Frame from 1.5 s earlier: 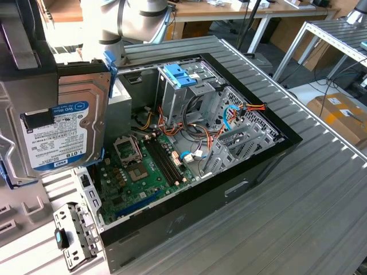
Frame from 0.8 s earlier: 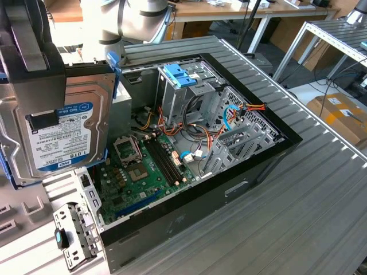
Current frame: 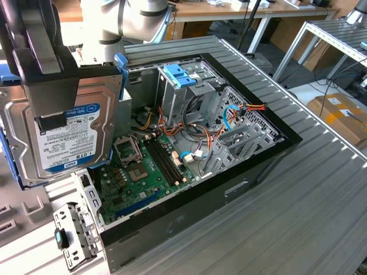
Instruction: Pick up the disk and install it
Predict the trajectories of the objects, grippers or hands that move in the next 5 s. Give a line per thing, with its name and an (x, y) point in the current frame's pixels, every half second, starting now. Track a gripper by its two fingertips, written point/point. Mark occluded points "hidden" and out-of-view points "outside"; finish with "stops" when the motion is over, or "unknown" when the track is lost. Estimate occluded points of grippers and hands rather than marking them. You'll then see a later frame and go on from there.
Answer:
hard disk in blue caddy: (64, 127) (68, 127) (72, 127) (76, 127) (81, 127) (86, 127) (90, 127) (93, 127) (97, 128) (101, 128) (105, 129)
gripper: (50, 109)/(58, 129) (55, 110)/(64, 129) (60, 110)/(69, 129) (63, 110)/(72, 129) (70, 111)/(79, 129) (74, 111)/(84, 130) (78, 111)/(88, 130) (82, 112)/(92, 131) (85, 112)/(95, 131) (89, 113)/(100, 131) (94, 114)/(104, 132)

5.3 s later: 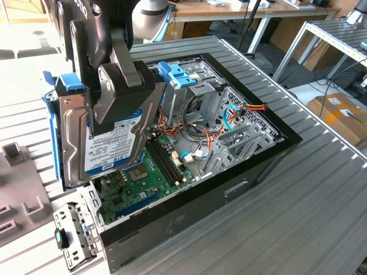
hard disk in blue caddy: (107, 129) (111, 129) (117, 130) (123, 130) (128, 130) (132, 130) (136, 131) (143, 131) (152, 131) (160, 131) (165, 130)
gripper: (96, 114)/(106, 132) (100, 114)/(110, 132) (105, 115)/(116, 133) (110, 115)/(121, 133) (114, 115)/(126, 133) (120, 115)/(131, 133) (123, 116)/(135, 134) (139, 117)/(151, 134) (145, 116)/(157, 134) (150, 116)/(162, 133) (154, 116)/(167, 133)

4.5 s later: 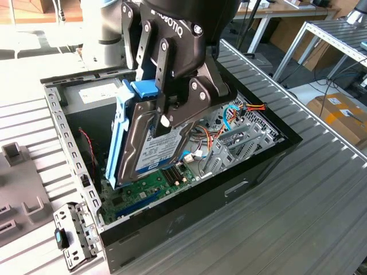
hard disk in blue caddy: (160, 131) (165, 130) (171, 129) (176, 128) (181, 127) (185, 126) (190, 125) (195, 123) (201, 121) (208, 119) (214, 117)
gripper: (150, 116)/(162, 133) (154, 116)/(167, 133) (161, 115)/(173, 131) (165, 114)/(178, 131) (171, 113)/(184, 129) (177, 112)/(189, 128) (182, 111)/(194, 127) (186, 110)/(199, 126) (191, 109)/(204, 124) (199, 107)/(211, 122) (206, 105)/(219, 119)

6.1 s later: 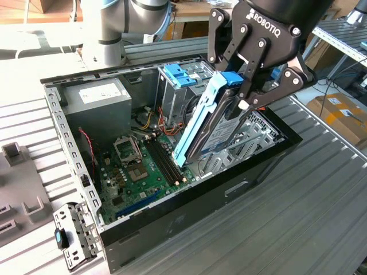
hard disk in blue caddy: (226, 114) (231, 112) (234, 109) (237, 103) (241, 101) (247, 101) (252, 101) (257, 100) (263, 99) (269, 97) (276, 95)
gripper: (219, 102)/(232, 115) (224, 100)/(237, 114) (230, 99)/(243, 112) (234, 91)/(246, 104) (240, 87)/(252, 100) (247, 88)/(258, 101) (250, 90)/(262, 103) (257, 89)/(268, 101) (263, 87)/(274, 100) (271, 85)/(282, 97) (277, 84)/(288, 95)

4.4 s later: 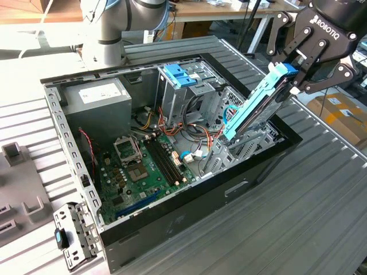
hard disk in blue caddy: (268, 97) (274, 96) (276, 97) (274, 100) (274, 100) (273, 100) (272, 100) (271, 99) stops

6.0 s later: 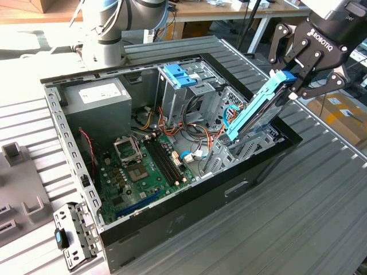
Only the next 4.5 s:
hard disk in blue caddy: (267, 101) (265, 102) (264, 102) (262, 103) (260, 105) (259, 108) (257, 111) (255, 114) (253, 116) (252, 117)
gripper: (270, 90)/(280, 101) (268, 91)/(278, 102) (266, 92)/(276, 103) (264, 93)/(274, 104) (262, 96)/(272, 107) (260, 100)/(270, 110) (259, 103)/(268, 113) (257, 105)/(266, 116) (256, 107)/(265, 118) (254, 110)/(263, 121)

